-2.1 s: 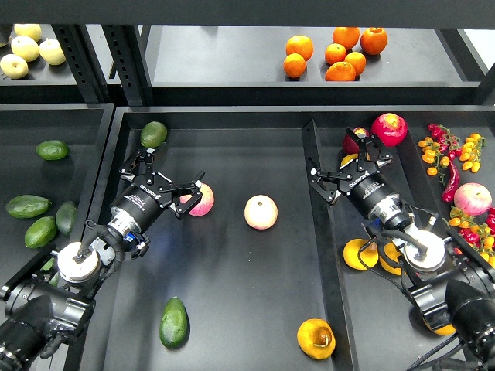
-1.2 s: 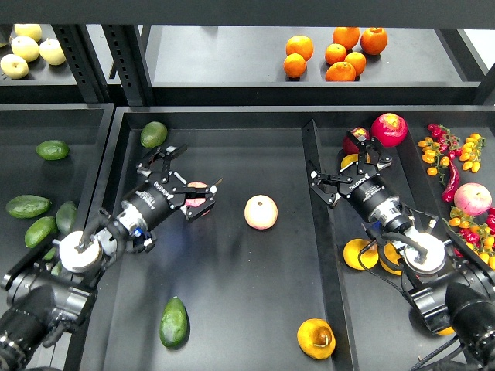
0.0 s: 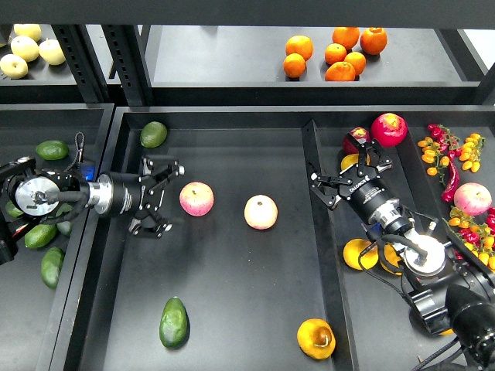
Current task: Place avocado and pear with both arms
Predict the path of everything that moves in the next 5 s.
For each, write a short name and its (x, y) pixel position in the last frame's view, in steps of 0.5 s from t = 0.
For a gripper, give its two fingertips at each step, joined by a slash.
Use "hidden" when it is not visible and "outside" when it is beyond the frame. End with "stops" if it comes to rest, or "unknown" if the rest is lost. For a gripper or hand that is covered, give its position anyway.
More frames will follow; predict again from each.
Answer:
dark green avocado: (173, 322) (173, 322) (173, 322) (173, 322) (173, 322) (173, 322) (173, 322) (173, 324) (172, 322) (173, 312) (137, 272)
left gripper: (177, 160)/(172, 222) (187, 232)/(157, 263) (182, 271)/(145, 294) (181, 285)/(143, 306) (180, 300)/(141, 317) (182, 308)/(143, 325) (185, 313)/(146, 329) (185, 316)/(147, 332) (183, 311)/(152, 324) (183, 298)/(160, 307) (146, 257)/(123, 269)
right gripper: (347, 134)/(309, 162) (347, 137)/(309, 165) (347, 141)/(309, 170) (348, 144)/(310, 173) (348, 148)/(310, 176) (348, 149)/(310, 176) (347, 150)/(310, 177) stops

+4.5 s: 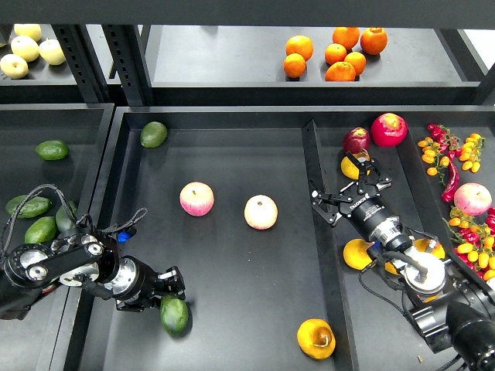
dark green avocado: (173, 311) (136, 271) (99, 231) (66, 215) (32, 219) (12, 234) (2, 243) hidden hidden hidden (0, 293)
left gripper: (183, 298)/(161, 307) (145, 256)/(123, 268) (106, 214)/(84, 230) (71, 198)/(51, 215) (35, 202)/(16, 219) (20, 212)/(2, 229) outside outside outside outside outside

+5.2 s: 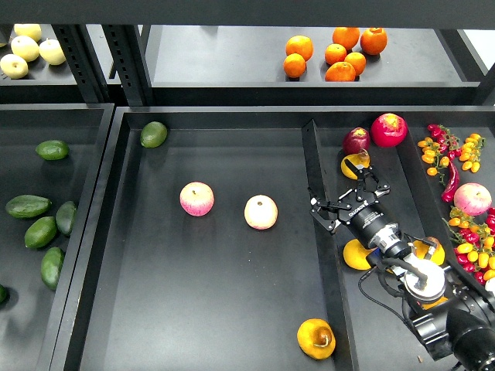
left gripper: outside (25, 212)/(21, 256) (55, 187)/(56, 227) (101, 161)/(113, 197) (141, 155)/(172, 187) (145, 158)/(184, 185) (138, 166)/(175, 189) (135, 177)/(174, 198) (134, 184)/(173, 205) stops
right gripper: (345, 159)/(308, 187) (344, 160)/(308, 188) (343, 161)/(306, 190) (341, 160)/(305, 189) (341, 159)/(304, 188) (341, 159)/(304, 188) (317, 166)/(287, 201) (277, 177)/(258, 220) (257, 187)/(250, 238) (289, 211)/(300, 258) (308, 250)/(333, 291)

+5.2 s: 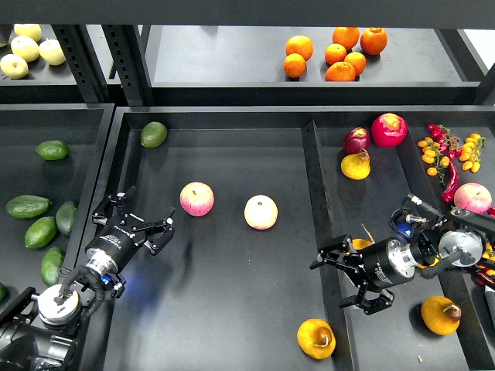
yellow pear: (316, 339) (316, 339) (316, 339) (316, 339) (316, 339) (311, 335) (307, 333) (316, 302) (331, 263) (365, 266) (377, 290)
right gripper: (310, 267)/(339, 306) (316, 281)/(347, 317) (308, 310)/(343, 345) (307, 321)/(342, 354) (304, 324)/(335, 356) (302, 326)/(323, 350) (301, 327)/(316, 345) (313, 296)/(324, 314) (330, 256)/(337, 276) (363, 258)/(369, 278) (374, 280)/(381, 300)

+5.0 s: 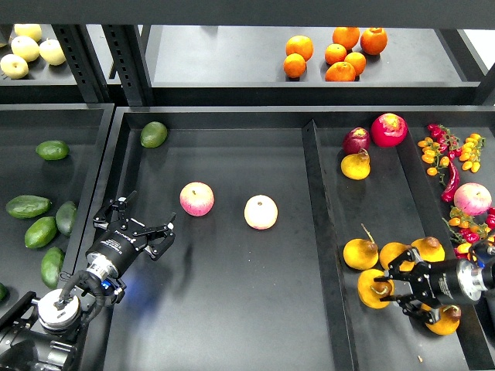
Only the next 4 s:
yellow pear: (376, 288) (389, 308) stops
left gripper: (137, 191)/(176, 213) (138, 191)/(176, 213) (138, 191)/(176, 213) (138, 191)/(176, 213) (138, 188)/(177, 210) (139, 180)/(178, 202) (140, 172)/(179, 195) (141, 164)/(181, 187) (142, 160)/(182, 183)
right gripper: (374, 279)/(380, 299) (385, 298)/(392, 318) (388, 301)/(394, 322) (392, 278)/(399, 317) (398, 235)/(402, 281) (397, 176)/(388, 223) (364, 136)/(337, 177) (336, 134)/(300, 167) (335, 141)/(297, 172)

